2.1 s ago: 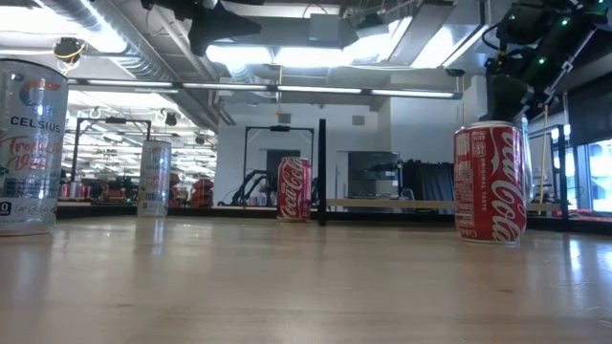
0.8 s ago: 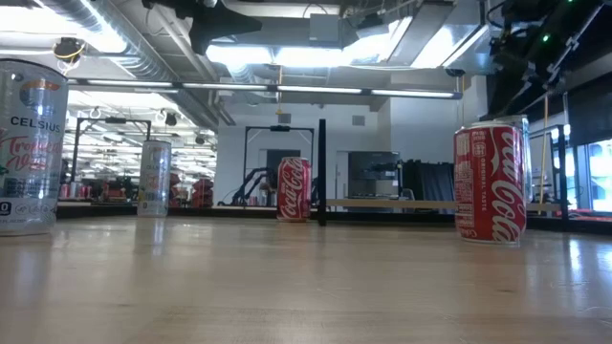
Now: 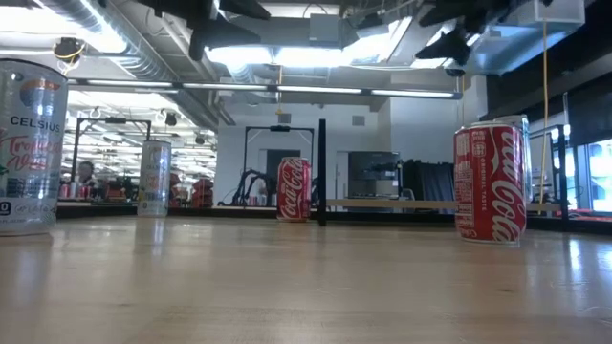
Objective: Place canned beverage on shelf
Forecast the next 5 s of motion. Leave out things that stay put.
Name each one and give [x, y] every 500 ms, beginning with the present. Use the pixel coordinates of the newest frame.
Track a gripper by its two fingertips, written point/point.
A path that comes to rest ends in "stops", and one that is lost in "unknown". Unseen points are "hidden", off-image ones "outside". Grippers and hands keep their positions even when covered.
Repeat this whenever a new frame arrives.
red Coca-Cola can: [294, 190] [294, 190] [294, 190] [294, 190] [294, 190] [295, 190] [295, 190] [295, 188] [295, 183] [327, 170] [341, 179]
robot's left gripper: [262, 38]/[270, 19] [260, 63]/[268, 37] [270, 85]/[281, 70] [297, 138]/[305, 128] [294, 161]/[301, 156] [295, 167]/[301, 164] [292, 170]/[297, 167] [282, 159]/[287, 155] [297, 152]/[301, 144] [334, 126]/[336, 117] [345, 142]/[347, 135]
robot's right gripper: [420, 25]/[417, 56] [462, 29]/[448, 70] [396, 60]/[399, 82] [406, 89]/[409, 103] [413, 92]/[415, 107] [413, 92]/[415, 107] [413, 92]/[415, 107] [412, 92]/[414, 106] [410, 90]/[412, 105] [396, 81]/[400, 101] [386, 79]/[386, 99]

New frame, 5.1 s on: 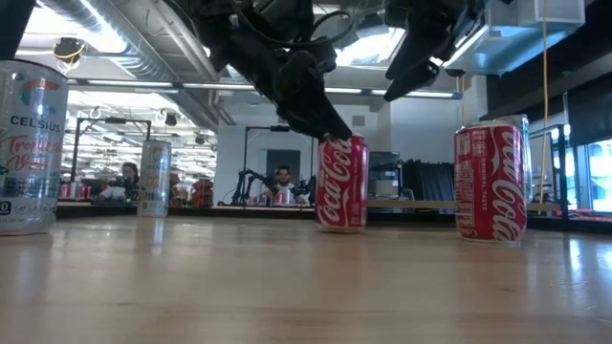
red Coca-Cola can: [342, 183] [343, 183] [344, 183] [344, 183] [344, 183] [351, 172] [400, 117] [414, 136] [429, 155] [442, 170] [447, 169]
robot's left gripper: [344, 143]/[347, 135] [345, 142]/[348, 133] [347, 140]/[351, 126] [302, 79]/[304, 58] [262, 96]/[264, 72] [263, 90]/[264, 64] [262, 85]/[263, 59] [262, 87]/[266, 66] [261, 88]/[268, 68] [264, 84]/[272, 65] [264, 84]/[272, 65]
robot's right gripper: [387, 80]/[386, 100] [387, 81]/[386, 101] [387, 81]/[386, 101] [352, 97]/[352, 117] [336, 146]/[338, 157] [345, 139]/[346, 148] [394, 83]/[395, 94] [422, 101]/[423, 108] [426, 136]/[427, 139] [432, 143]/[432, 144] [434, 146]/[436, 146]

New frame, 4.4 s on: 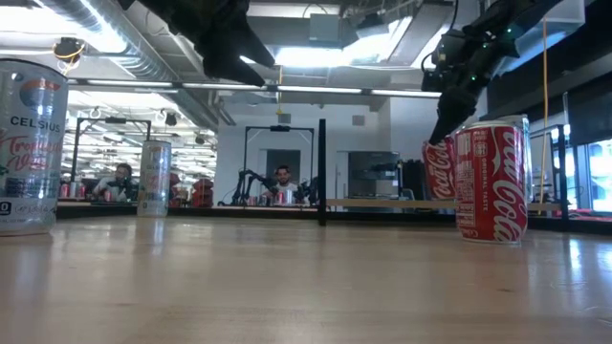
robot's left gripper: [264, 84]/[272, 65] [264, 84]/[272, 65] [264, 84]/[272, 65] [265, 82]/[274, 59] [276, 79]/[285, 49] [370, 67]/[394, 28] [459, 84]/[502, 48] [474, 134]/[521, 107] [467, 132]/[513, 110] [464, 129]/[513, 98] [469, 132]/[526, 104]
robot's right gripper: [431, 143]/[432, 144] [434, 145]/[435, 146] [423, 120]/[426, 121] [404, 64]/[403, 80] [450, 56]/[439, 86] outside/[498, 6] outside outside outside outside outside

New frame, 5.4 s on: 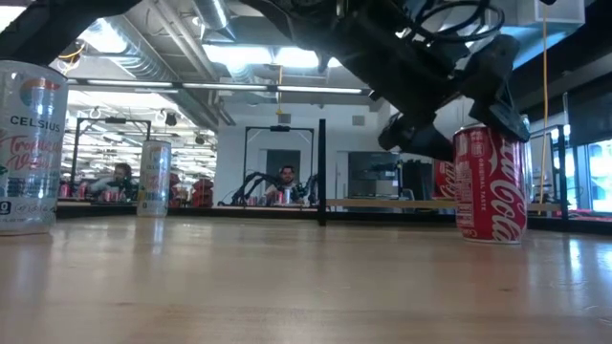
red Coca-Cola can: [490, 183] [487, 165] [396, 74] [342, 19] hidden hidden hidden hidden hidden hidden [335, 0]
robot's left gripper: [464, 160]/[519, 138] [470, 128]/[508, 105] outside outside outside outside outside outside outside outside outside

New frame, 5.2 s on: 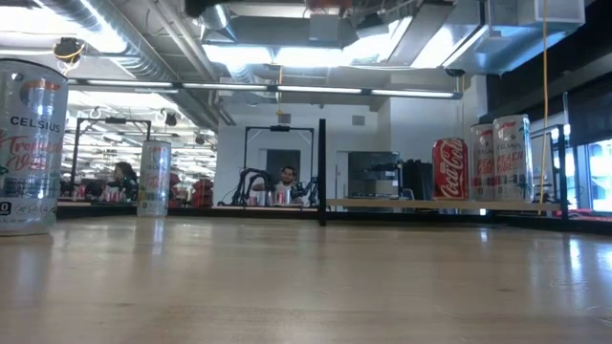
red Coca-Cola can: [335, 0] [478, 79] [522, 161] [514, 175] [513, 178] [513, 178] [513, 178] [513, 178] [510, 160] [496, 159] [480, 162]
robot's left gripper: outside [241, 24]/outside stops
robot's right gripper: outside [487, 45]/[474, 70] [527, 127]/[501, 141] [517, 143]/[486, 157] [507, 69]/[474, 103] [556, 40]/[530, 81] [536, 74]/[521, 112] [487, 125]/[486, 145] [475, 136]/[481, 150] [461, 108]/[477, 113] [439, 129]/[456, 129]

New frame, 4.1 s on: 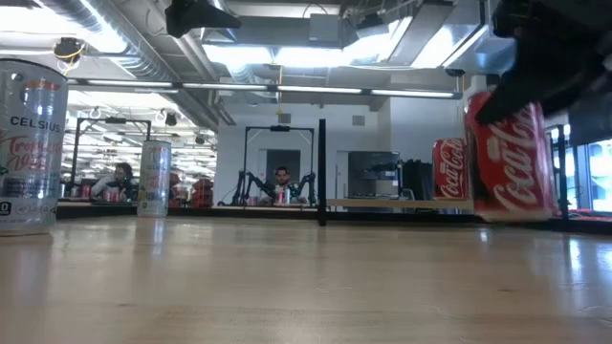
red Coca-Cola can: [509, 156] [493, 159] [477, 163] [461, 166] [464, 166] stops
white Celsius Tropical Vibe can: [21, 147] [21, 147] [21, 147] [21, 147] [21, 147] [21, 147] [21, 147] [21, 147] [21, 147] [34, 143] [97, 123]
robot's left gripper: [242, 24]/outside [243, 23]/outside [243, 26]/outside [243, 26]/outside [243, 26]/outside [243, 25]/outside [242, 23]/outside outside [43, 35]/outside [21, 70]/[35, 38] [14, 109]/[23, 88]
robot's right gripper: [473, 124]/[480, 138] [458, 111]/[475, 114] [442, 138]/[459, 137] [440, 151]/[458, 150] [437, 152]/[461, 150] [439, 143]/[462, 139] [417, 87]/[435, 98] [386, 3]/[389, 45] [376, 48]/[383, 86] [366, 41]/[375, 80] [368, 39]/[376, 79]

